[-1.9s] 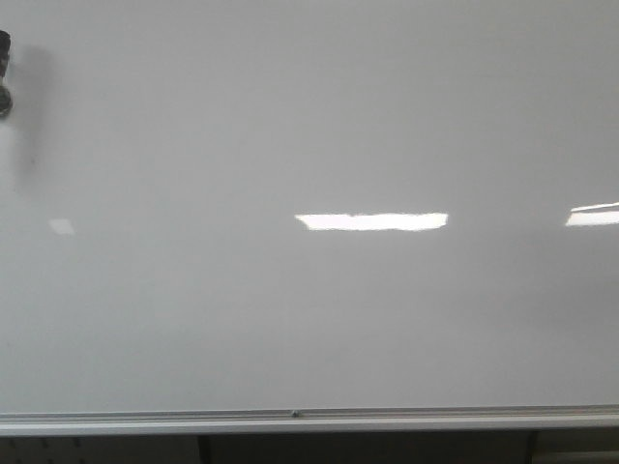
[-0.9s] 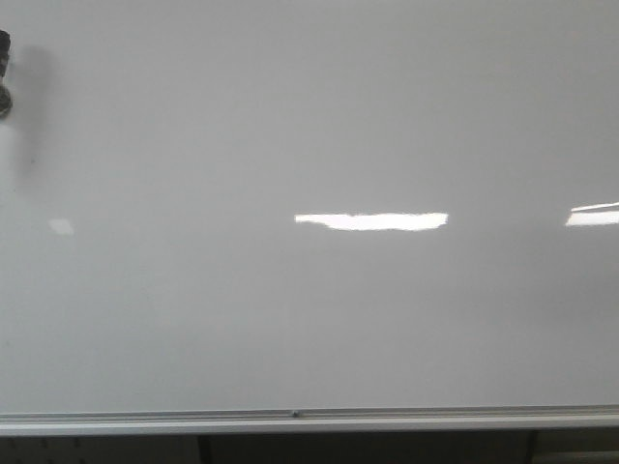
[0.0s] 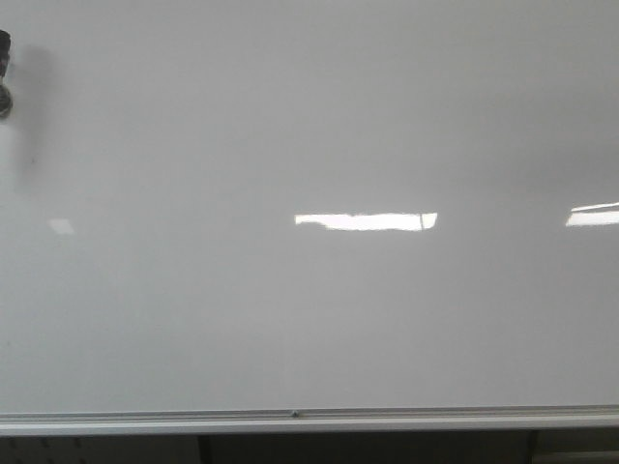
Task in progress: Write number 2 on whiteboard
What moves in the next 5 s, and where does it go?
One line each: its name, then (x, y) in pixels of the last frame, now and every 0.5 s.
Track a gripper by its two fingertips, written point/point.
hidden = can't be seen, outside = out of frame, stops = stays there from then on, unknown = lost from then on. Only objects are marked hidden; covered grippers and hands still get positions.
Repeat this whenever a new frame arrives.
whiteboard marker with taped magnet: (2, 92) (2, 92) (2, 92) (2, 92) (2, 92) (2, 92) (1, 92) (0, 92) (0, 69) (1, 44) (41, 36)
left gripper: outside outside outside outside outside outside outside (29, 101)/(12, 143) outside outside (14, 97)/(29, 75)

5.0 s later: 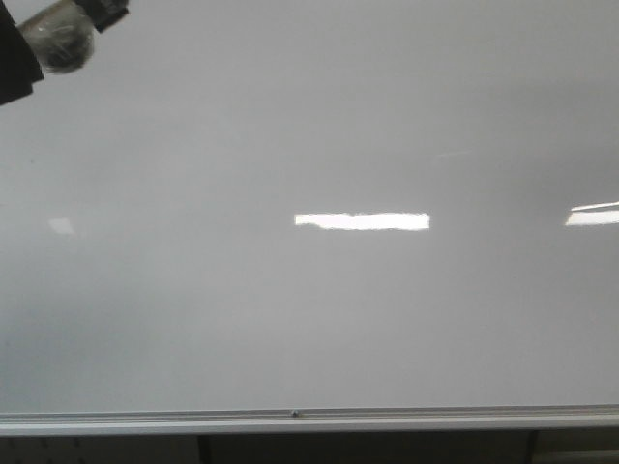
whiteboard marker with taped magnet: (44, 36) (130, 60) (141, 62) (148, 58) (156, 54) (215, 59) (311, 71) (478, 16) (560, 64) (531, 93) (480, 81)
left gripper: (14, 97)/(29, 75) (76, 140)/(99, 114) (82, 150)/(107, 123) (92, 145)/(116, 118) (101, 141)/(124, 114) outside outside outside outside outside outside
right gripper: outside outside (572, 56)/(551, 10) (432, 55)/(424, 16) (293, 54)/(298, 22) (288, 57)/(291, 27) (374, 64)/(366, 33) outside (607, 95)/(615, 81) (551, 110)/(564, 92) (494, 91)/(504, 77)

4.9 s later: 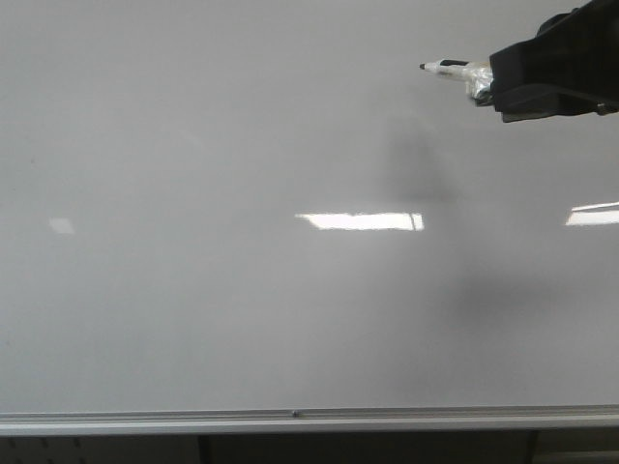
whiteboard marker with taped magnet: (478, 73) (492, 117) (502, 151) (520, 163) (587, 116) (580, 150) hidden (580, 152) (580, 156) (571, 162) (256, 61)
left gripper: outside outside outside outside outside (319, 0)/(203, 35) (566, 264)/(505, 232) (548, 241)/(519, 210) (534, 235)/(520, 203) (491, 230)/(508, 194) (199, 100)/(182, 85)
right gripper: (493, 83)/(503, 70) (500, 129)/(511, 115) (507, 167)/(519, 152) (530, 187)/(541, 171) outside outside outside outside outside outside outside

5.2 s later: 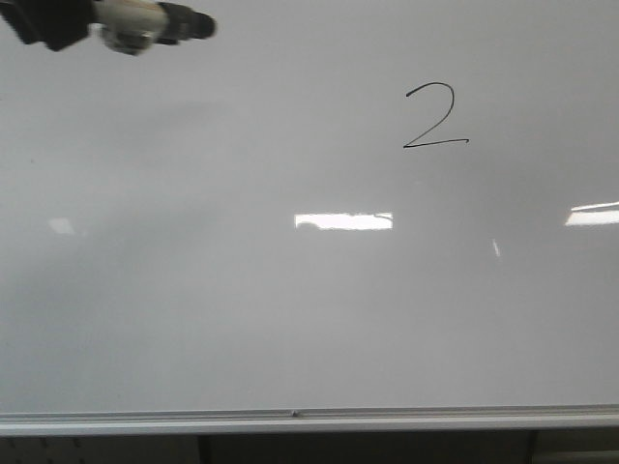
whiteboard marker with taped magnet: (116, 15) hidden hidden hidden (0, 111) stops
left gripper: (70, 43)/(37, 37) outside outside outside (4, 153)/(0, 164) outside outside outside outside outside outside

